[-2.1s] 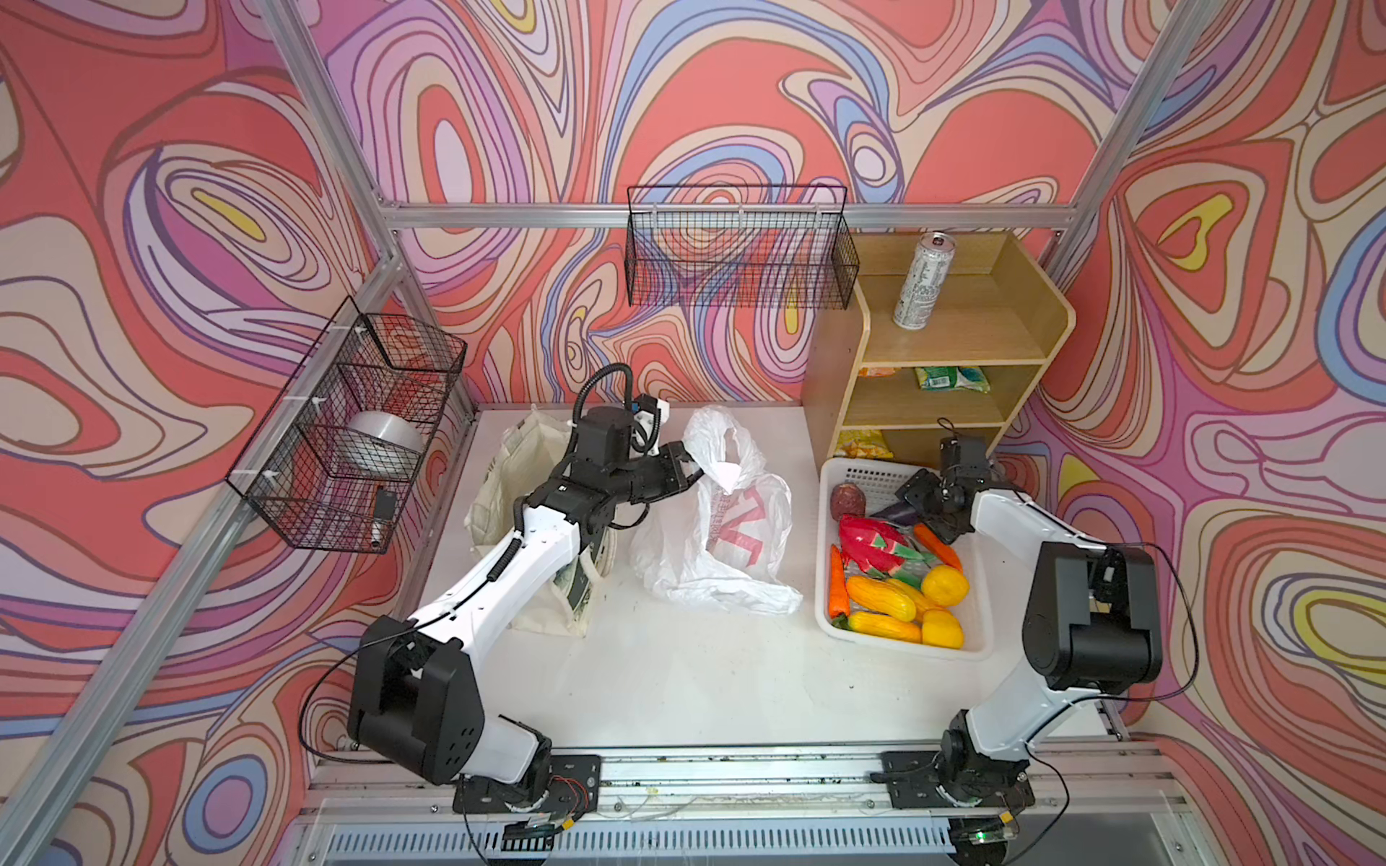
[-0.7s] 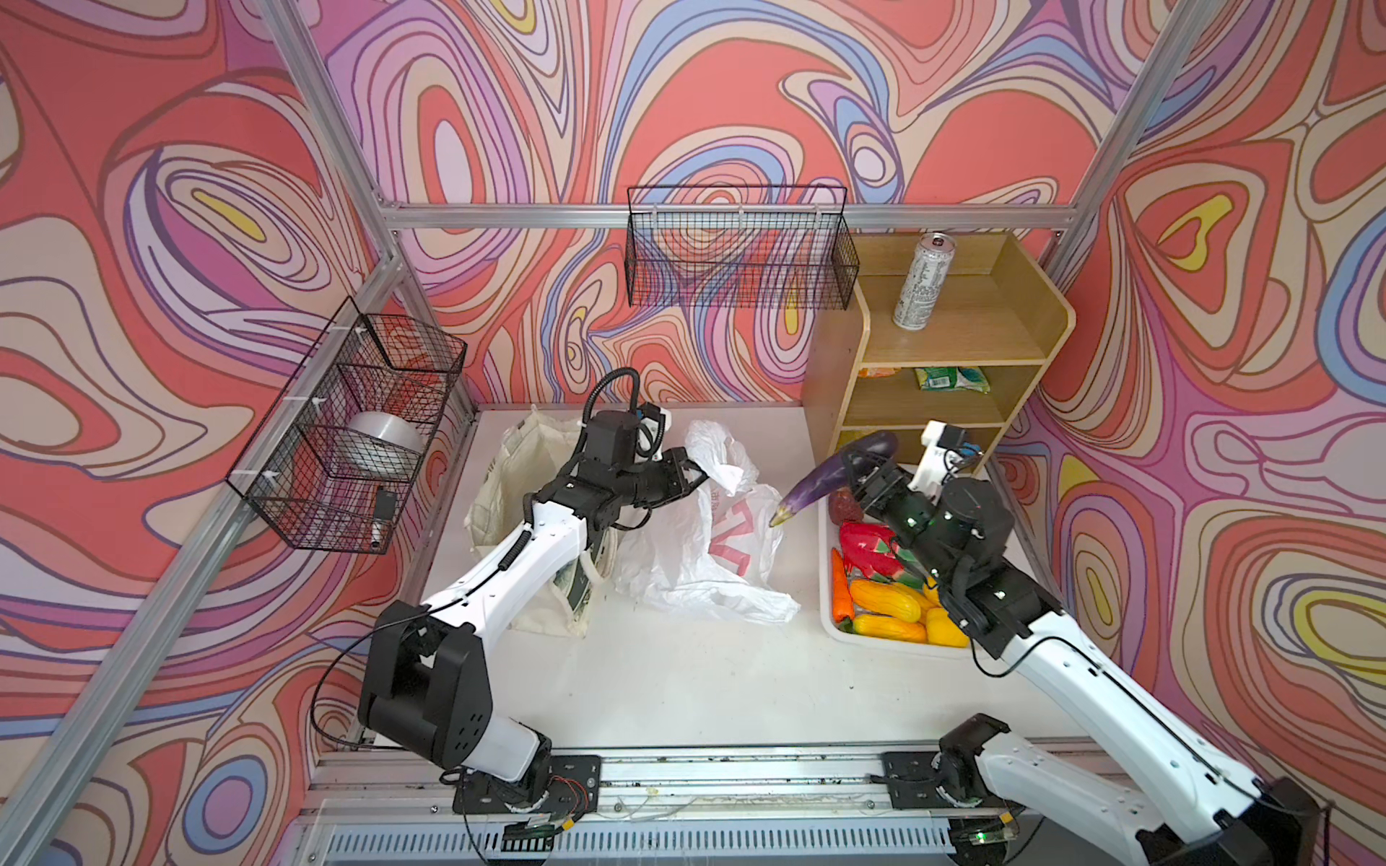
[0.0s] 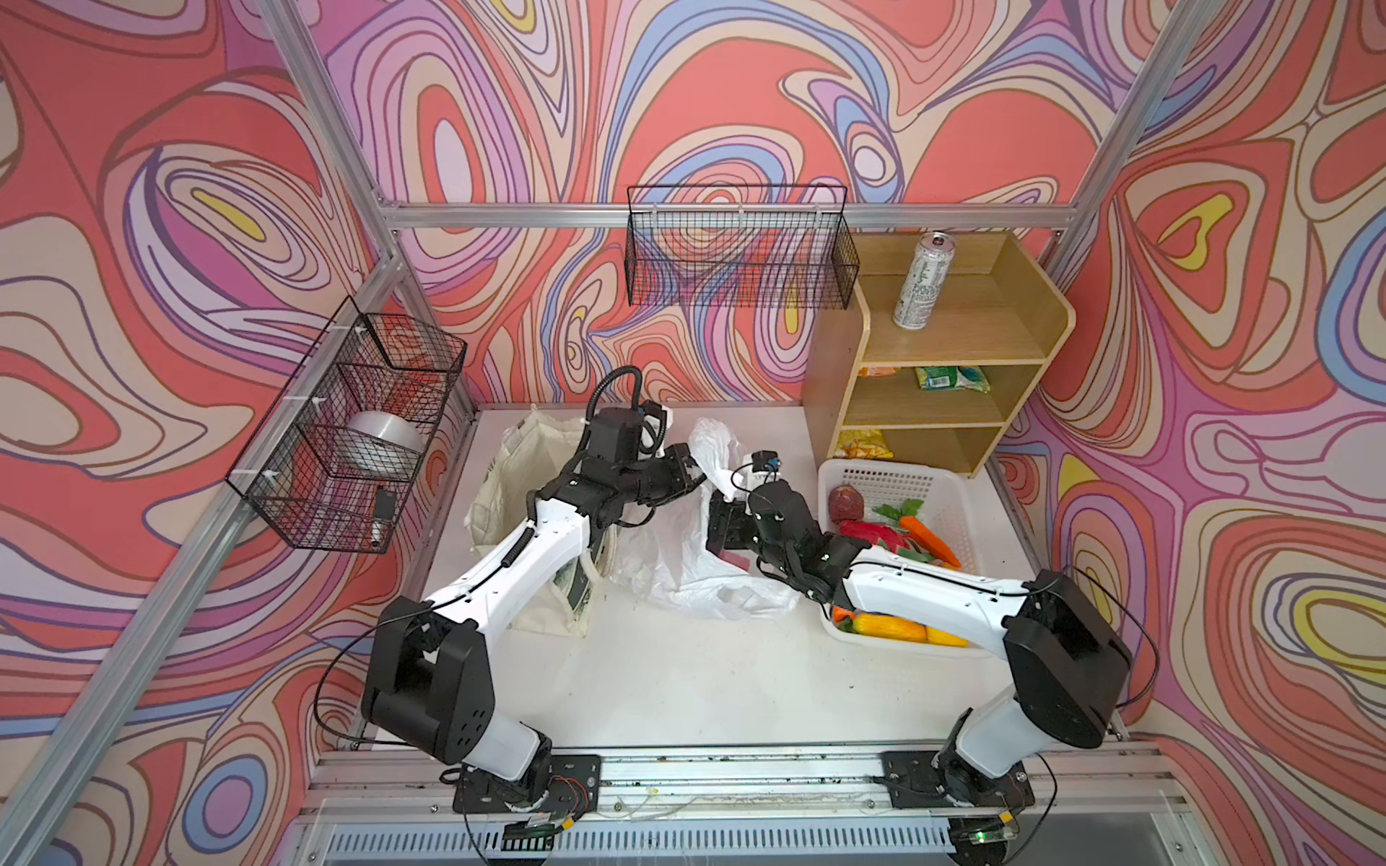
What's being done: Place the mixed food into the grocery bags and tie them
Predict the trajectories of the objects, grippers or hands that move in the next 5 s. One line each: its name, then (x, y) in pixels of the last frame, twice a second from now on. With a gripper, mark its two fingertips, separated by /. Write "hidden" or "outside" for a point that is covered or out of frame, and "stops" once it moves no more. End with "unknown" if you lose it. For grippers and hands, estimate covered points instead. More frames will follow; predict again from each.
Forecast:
robot's right gripper: (701, 505)/(739, 507) (728, 492)/(762, 492) (843, 515)/(871, 525) (888, 500)/(925, 512) (894, 519)/(936, 523) (893, 524)/(921, 526) (916, 494)/(937, 498) (910, 527)/(946, 532) (896, 532)/(932, 536) (886, 523)/(909, 527) (905, 494)/(926, 499)

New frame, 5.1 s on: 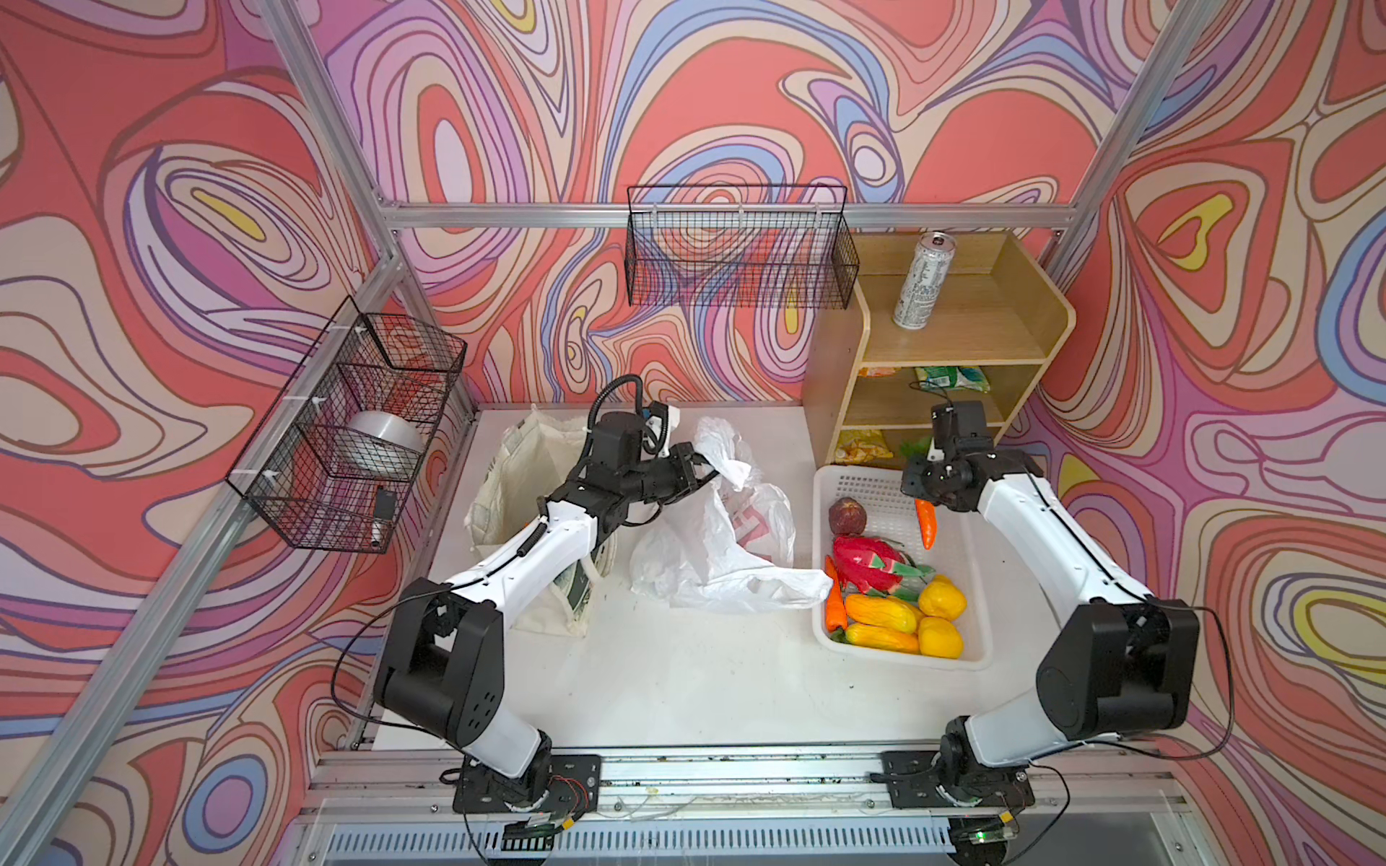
white plastic bag: (719, 535) (715, 536) (710, 537) (702, 535) (697, 533) (697, 532) (696, 528) (705, 514) (738, 514) stops
carrot with green leaves: (925, 504) (854, 517) (784, 530) (756, 559) (741, 559) (724, 543) (718, 536) (713, 526) hidden hidden hidden
robot's left gripper: (721, 467)/(721, 467) (720, 472)/(720, 472) (713, 473)/(713, 473) (712, 465)/(712, 465) (713, 458)/(713, 458) (706, 455)/(706, 455) (704, 454)/(704, 454) (689, 431)/(689, 431) (678, 470)/(682, 466) (659, 460)/(686, 452) (622, 429)/(676, 446)
robot's right gripper: (911, 481)/(932, 486) (809, 471)/(825, 473) (776, 524)/(791, 525) (744, 547)/(759, 546) (717, 541)/(741, 539) (729, 524)/(766, 516) (760, 594)/(799, 588) (783, 473)/(783, 473) (792, 443)/(792, 443) stops

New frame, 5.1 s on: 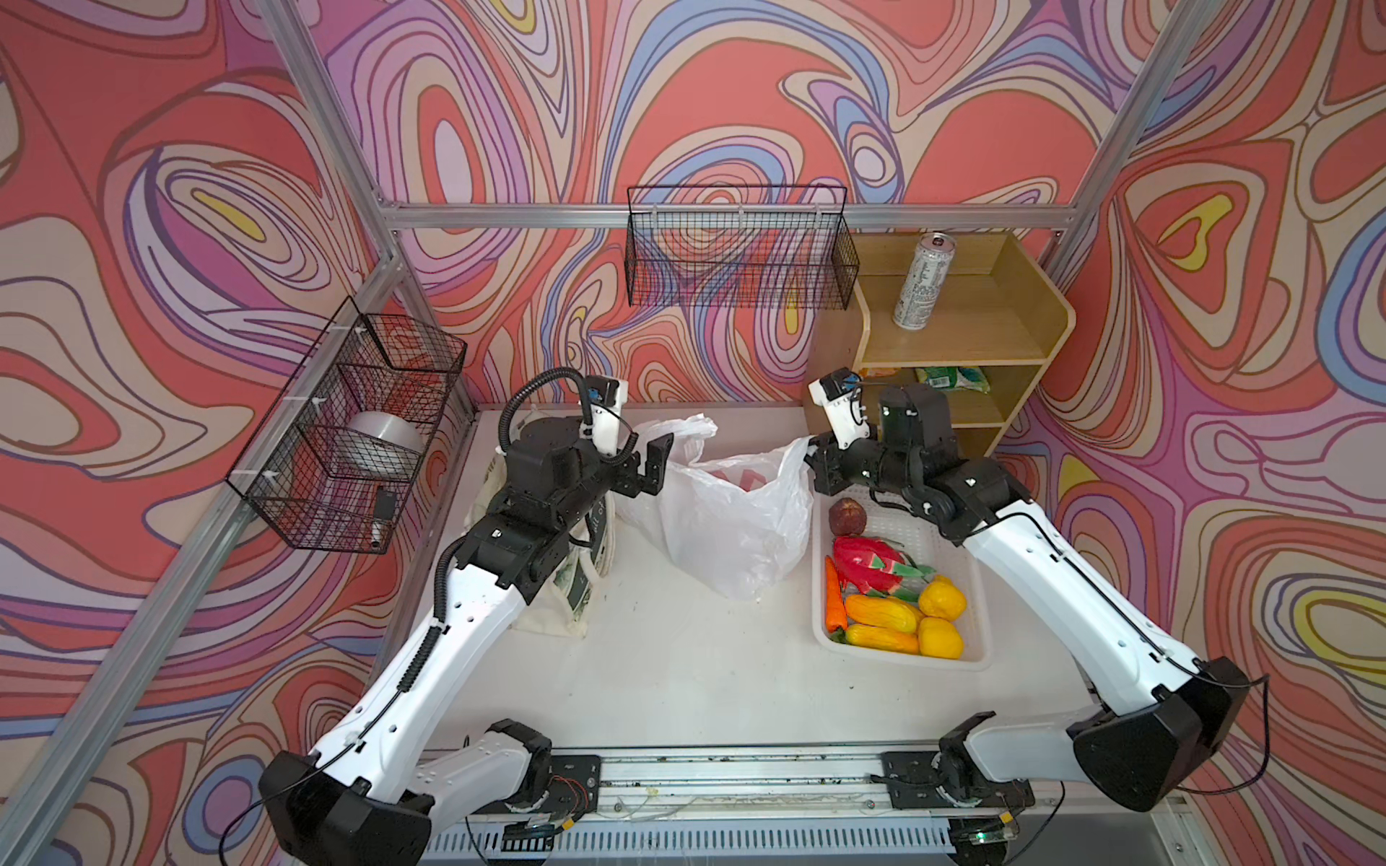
robot's left gripper: (612, 417)/(670, 436) (612, 387)/(671, 421) (645, 411)/(690, 451) (685, 405)/(688, 407) (664, 413)/(664, 413) (673, 434)/(673, 434) (682, 436)/(682, 436) (685, 438)/(685, 438) (689, 441)/(691, 442) (639, 442)/(688, 472) (688, 428)/(726, 463)
robot's right gripper: (796, 447)/(796, 447) (797, 444)/(798, 444) (798, 444)/(798, 444) (799, 440)/(799, 439) (804, 377)/(805, 377) (802, 417)/(831, 408) (721, 398)/(747, 397) (678, 419)/(706, 420) (682, 424)/(682, 424) (716, 399)/(716, 399) (708, 416)/(708, 416)

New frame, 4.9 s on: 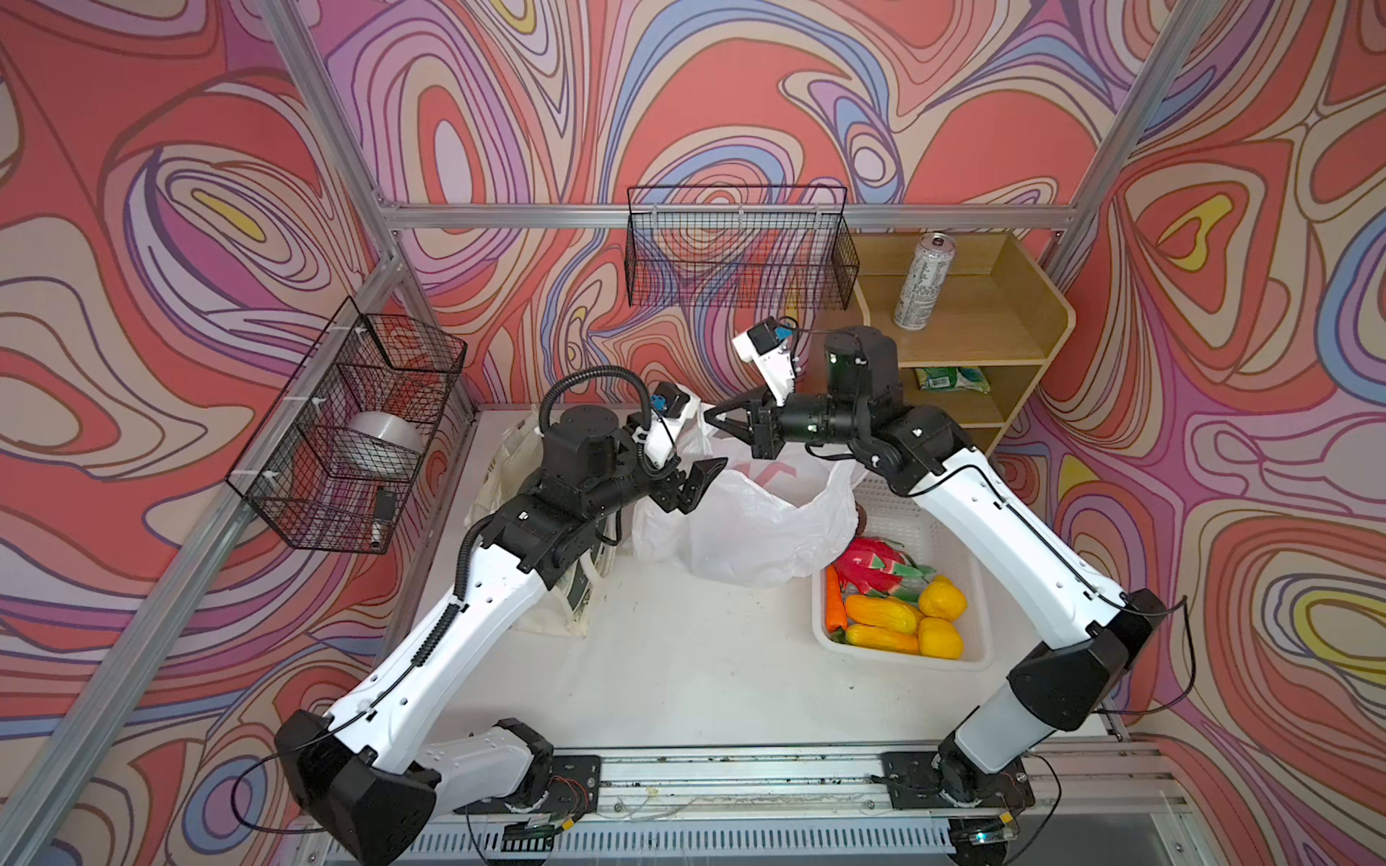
robot's left gripper: (684, 425)/(724, 460) (710, 425)/(727, 440) (720, 457)/(728, 463) (716, 450)/(727, 455) (718, 453)/(718, 453) (721, 465)/(721, 465) (727, 470)/(727, 470) (694, 445)/(717, 461) (721, 448)/(732, 457) stops
robot's right gripper: (706, 416)/(706, 416) (708, 417)/(708, 416) (705, 422)/(705, 422) (710, 419)/(711, 418) (711, 413)/(711, 413) (721, 416)/(749, 396) (708, 419)/(708, 419) (710, 417)/(710, 417) (709, 420)/(709, 419) (709, 419)/(709, 419) (708, 417)/(724, 407)

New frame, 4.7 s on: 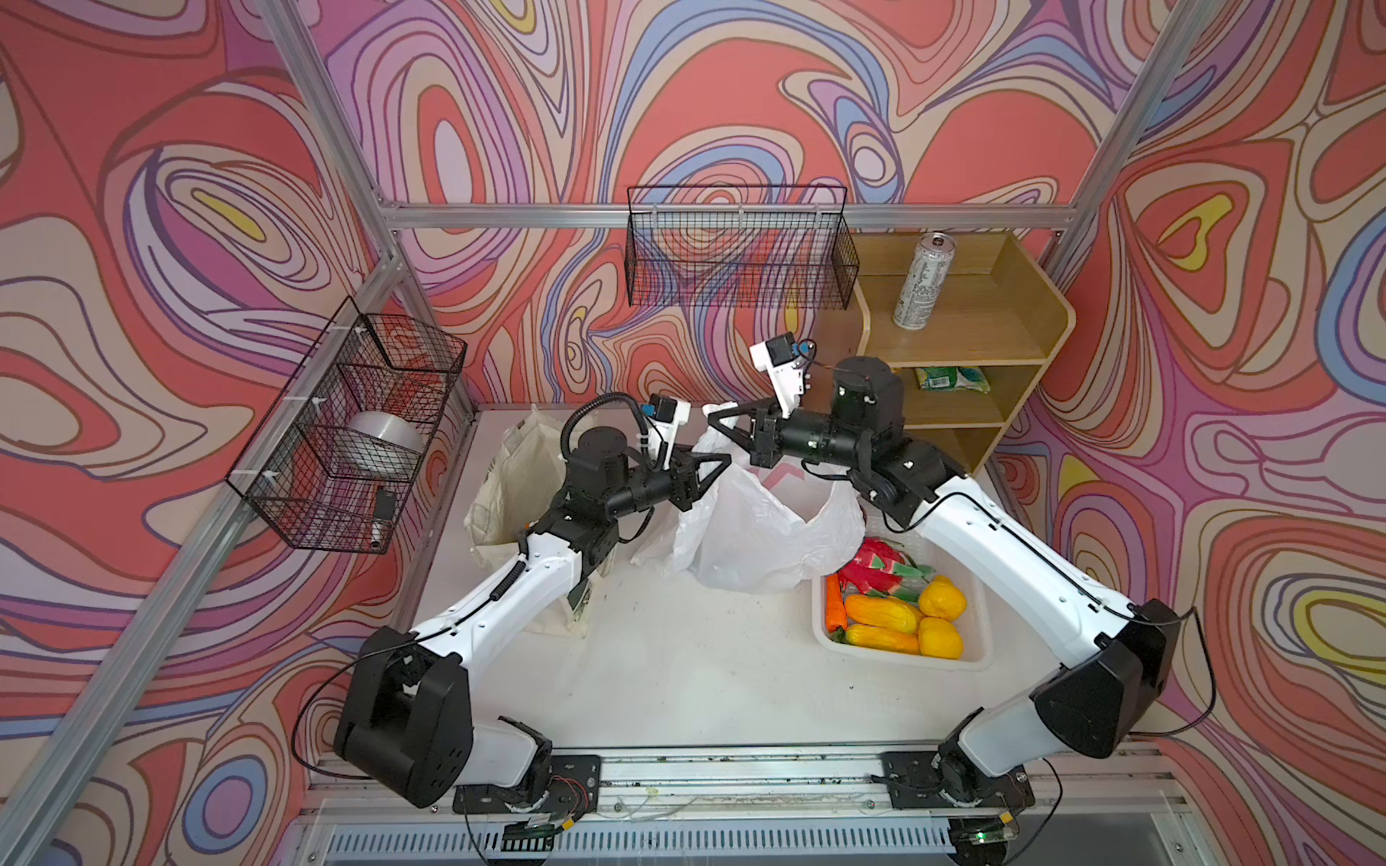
white plastic bag: (765, 517) (763, 512) (758, 512) (756, 513) (760, 505) (753, 510) (742, 498) (741, 495) (742, 496) (747, 494) (736, 495)
robot's left gripper: (721, 454)/(729, 459) (720, 455)/(720, 455) (718, 464)/(718, 464) (721, 468)/(721, 468) (722, 472)/(722, 472) (705, 458)/(705, 458) (701, 450)/(701, 450) (705, 455)/(705, 455) (711, 463)/(711, 463) (710, 453)/(710, 453) (687, 441)/(687, 441)
robot's right gripper: (709, 418)/(710, 418) (757, 400)/(790, 386) (828, 444)/(881, 437) (807, 446)/(849, 434) (814, 413)/(815, 413) (823, 443)/(823, 443) (800, 413)/(836, 407) (800, 415)/(836, 399) (771, 412)/(784, 404) (802, 392)/(802, 392) (796, 422)/(796, 422)

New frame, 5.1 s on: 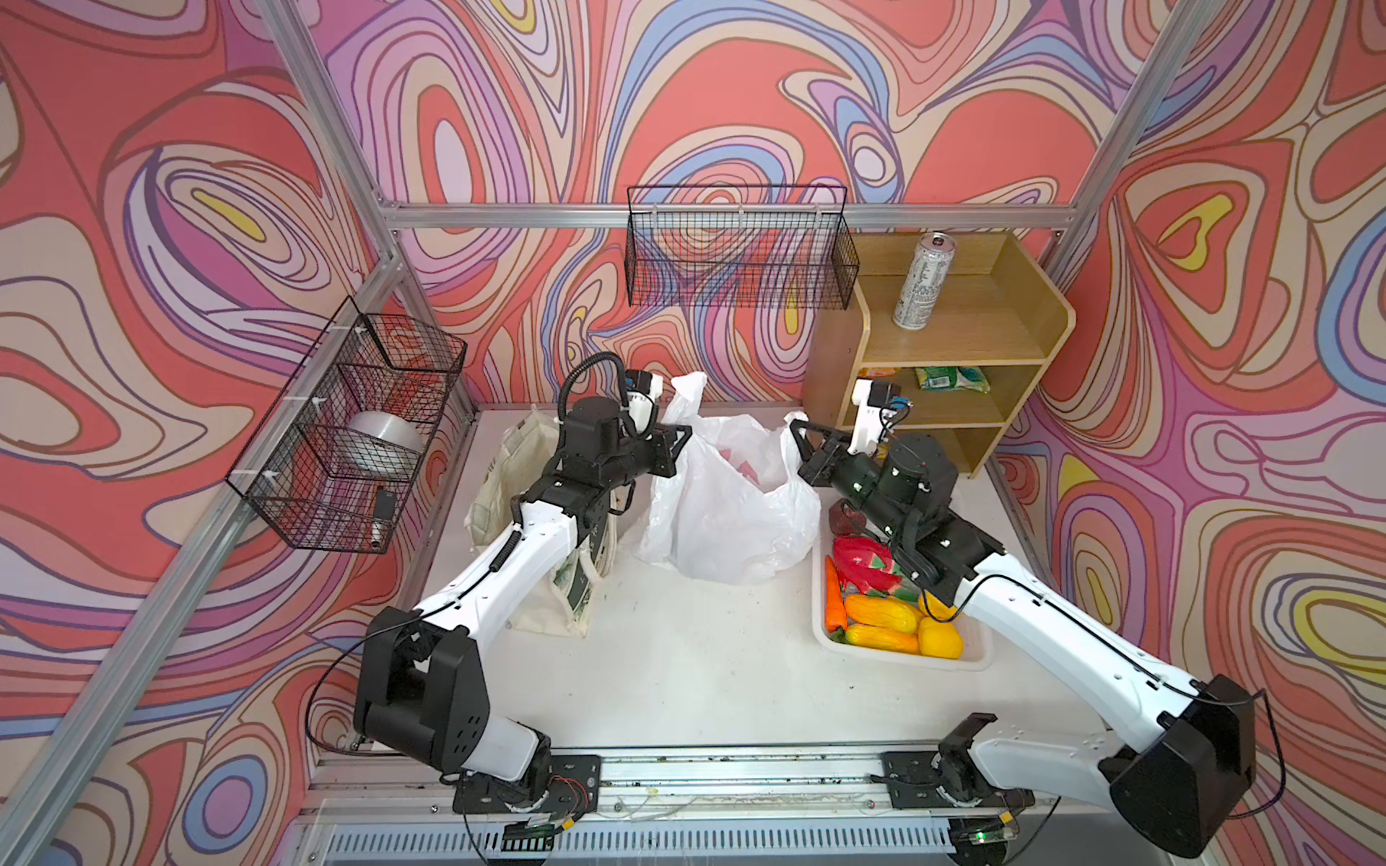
robot's left gripper: (690, 431)/(690, 431) (703, 445)/(703, 445) (703, 448)/(703, 448) (708, 451)/(708, 451) (712, 454)/(712, 454) (713, 456)/(713, 456) (706, 462)/(706, 462) (713, 460)/(713, 460) stops
robot's right gripper: (794, 423)/(794, 423) (781, 424)/(817, 413) (816, 490)/(851, 474) (798, 484)/(828, 471) (777, 464)/(801, 449) (781, 440)/(781, 439) (793, 458)/(793, 457) (799, 465)/(824, 454) (788, 452)/(811, 441) (780, 446)/(792, 439) (786, 446)/(786, 446)

